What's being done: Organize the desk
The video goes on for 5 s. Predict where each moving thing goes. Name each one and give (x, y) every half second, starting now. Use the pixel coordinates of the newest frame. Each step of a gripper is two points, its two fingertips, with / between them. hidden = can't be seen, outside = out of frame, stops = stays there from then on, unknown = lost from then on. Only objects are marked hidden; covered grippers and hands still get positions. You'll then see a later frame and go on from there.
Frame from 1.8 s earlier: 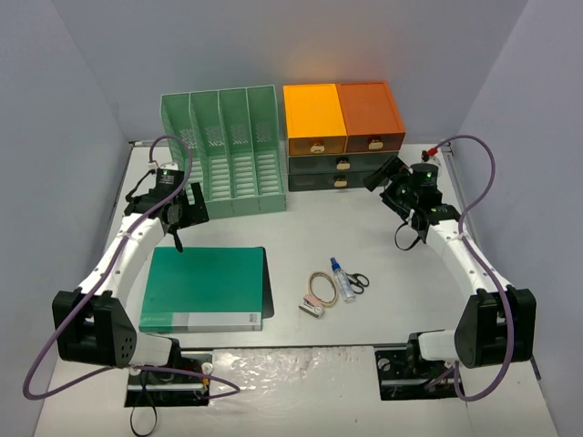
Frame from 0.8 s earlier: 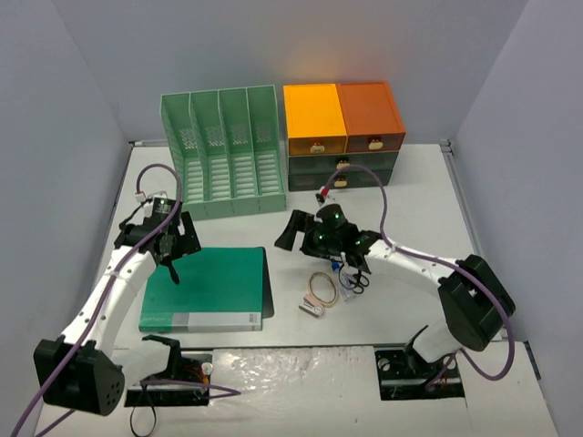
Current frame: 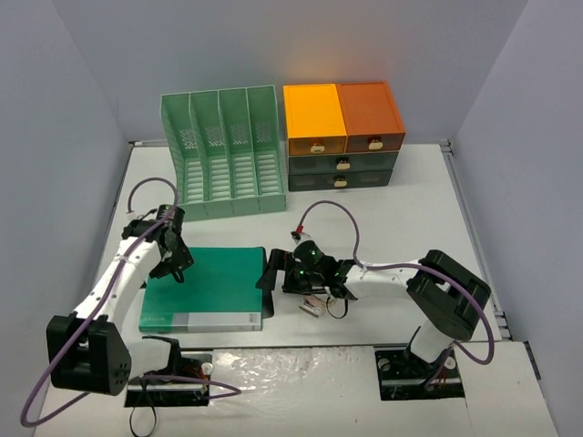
green folder: (204, 289) (204, 289) (204, 289) (206, 287) (209, 282) (211, 276) (214, 270) (216, 266) (217, 266) (239, 277) (258, 285)
pink stapler: (312, 307) (312, 307) (312, 307) (312, 307) (312, 307) (312, 307) (312, 307) (312, 307) (312, 307) (317, 307) (325, 308)
left gripper: (192, 263)/(150, 278) (178, 269)/(141, 290) (164, 275)/(132, 300) (161, 277)/(130, 302) (172, 270)/(146, 297) (169, 259)/(152, 276) (165, 248)/(158, 256) (165, 242)/(162, 245) (167, 239)/(165, 243) (188, 261)/(185, 264) (206, 277)/(202, 280)
right gripper: (257, 288)/(283, 291) (257, 290)/(283, 293) (255, 291)/(281, 293) (244, 288)/(271, 289) (242, 290)/(268, 290) (243, 287)/(268, 288) (244, 284)/(269, 286) (244, 283)/(269, 285) (244, 284)/(269, 286) (249, 286)/(272, 284) (249, 286)/(270, 282)

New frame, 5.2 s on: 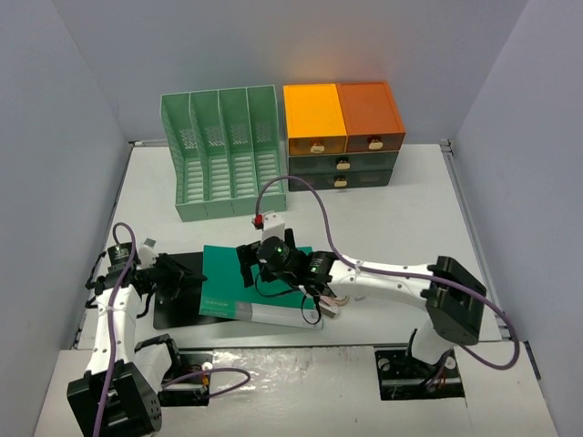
green folder: (259, 285) (259, 285) (260, 284) (260, 284) (261, 283) (261, 281) (261, 279) (240, 263) (249, 226) (261, 152) (272, 117)
left gripper: (207, 277)/(203, 280) (207, 276)/(203, 279) (207, 274)/(203, 277) (207, 274)/(204, 277) (208, 272)/(204, 278) (203, 259)/(190, 285) (185, 242)/(160, 268) (168, 241)/(144, 265) (183, 257)/(160, 282) (194, 263)/(171, 292) (202, 265)/(178, 295)
right gripper: (246, 287)/(268, 281) (255, 299)/(265, 307) (260, 303)/(261, 318) (256, 300)/(254, 314) (243, 298)/(245, 308) (238, 294)/(238, 303) (234, 281)/(235, 288) (220, 240)/(227, 237) (234, 205)/(240, 202) (252, 150)/(258, 148) (268, 122)/(274, 122)

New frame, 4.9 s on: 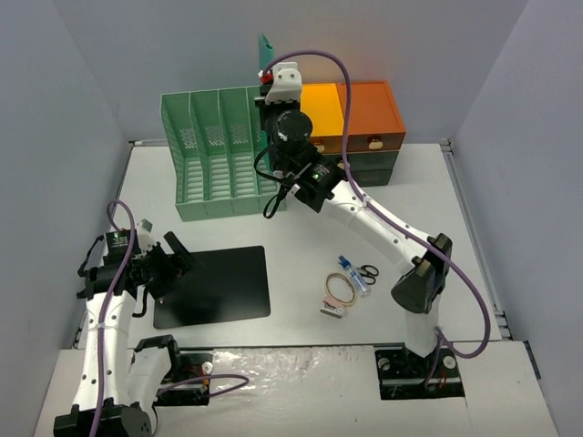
right gripper: (267, 121)/(273, 121) (268, 124)/(280, 123) (258, 123)/(297, 121) (260, 135)/(297, 134) (267, 154)/(290, 154) (275, 173)/(284, 174) (268, 183)/(274, 185) (264, 184)/(270, 186) (260, 191)/(267, 192) (265, 191)/(273, 192) (262, 175)/(283, 170)

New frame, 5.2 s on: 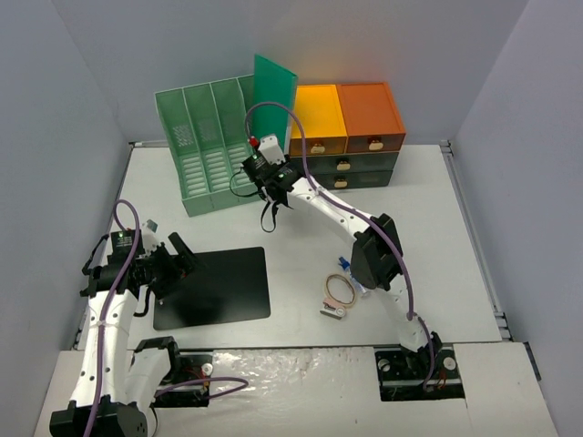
green folder: (272, 117) (272, 116) (273, 112) (273, 109) (274, 105) (273, 107) (269, 123) stops
left gripper: (206, 267)/(181, 297) (206, 267)/(181, 297) (207, 267)/(182, 297) (208, 267)/(183, 297) (209, 268)/(184, 298) (210, 269)/(185, 299) (210, 268)/(185, 298) (205, 265)/(179, 297) (182, 256)/(153, 295) (170, 252)/(141, 276) (172, 258)/(147, 282)
right gripper: (260, 167)/(288, 157) (260, 167)/(291, 157) (257, 162)/(284, 153) (257, 160)/(283, 152) (257, 156)/(284, 148) (256, 153)/(285, 146) (257, 155)/(288, 148) (262, 177)/(295, 171) (266, 259)/(283, 254) (262, 276)/(281, 271) (262, 276)/(283, 273)

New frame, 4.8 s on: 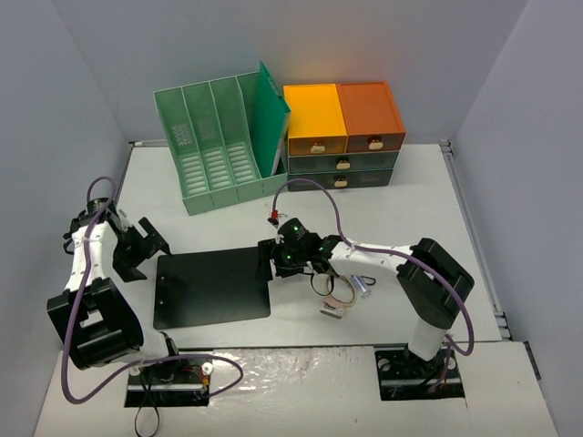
black clipboard: (211, 287) (211, 287) (211, 287) (213, 286) (223, 284) (223, 281) (222, 278) (221, 274) (221, 271) (220, 267) (216, 260)
left gripper: (171, 255)/(146, 279) (174, 264)/(148, 288) (178, 267)/(155, 285) (179, 263)/(158, 282) (183, 250)/(169, 277) (184, 250)/(170, 274) (184, 250)/(172, 271) (185, 250)/(175, 267) (184, 251)/(178, 261) (182, 249)/(179, 254) (177, 233)/(174, 237)
right gripper: (261, 280)/(281, 277) (265, 269)/(287, 266) (268, 266)/(289, 264) (269, 262)/(289, 260) (272, 264)/(291, 264) (267, 266)/(286, 267) (263, 269)/(281, 270) (259, 270)/(277, 272) stops

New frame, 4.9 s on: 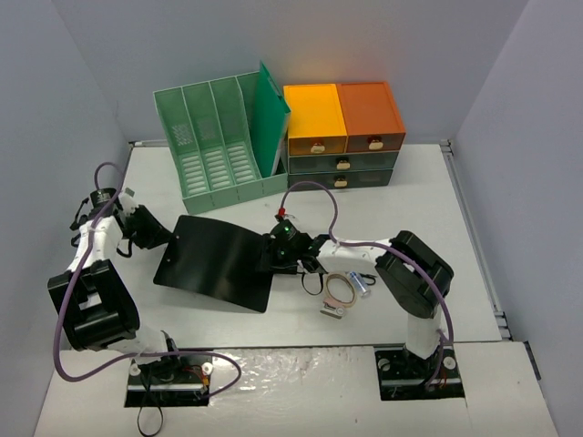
black clipboard: (216, 261) (216, 257) (218, 257) (217, 259) (178, 266) (173, 265) (172, 265) (172, 265) (172, 265) (172, 265) (181, 268)
left gripper: (177, 236)/(174, 239) (179, 224)/(176, 226) (182, 221)/(179, 224) (186, 224)/(183, 227) (187, 245)/(178, 254) (160, 240)/(137, 263) (146, 241)/(121, 267) (137, 243)/(115, 269) (133, 245)/(113, 271) (132, 246)/(112, 272) (142, 249)/(122, 274)
right gripper: (257, 271)/(275, 273) (256, 272)/(274, 274) (255, 273)/(272, 275) (254, 274)/(271, 276) (247, 279)/(263, 278) (246, 282)/(263, 280) (250, 281)/(268, 278) (255, 279)/(274, 275) stops

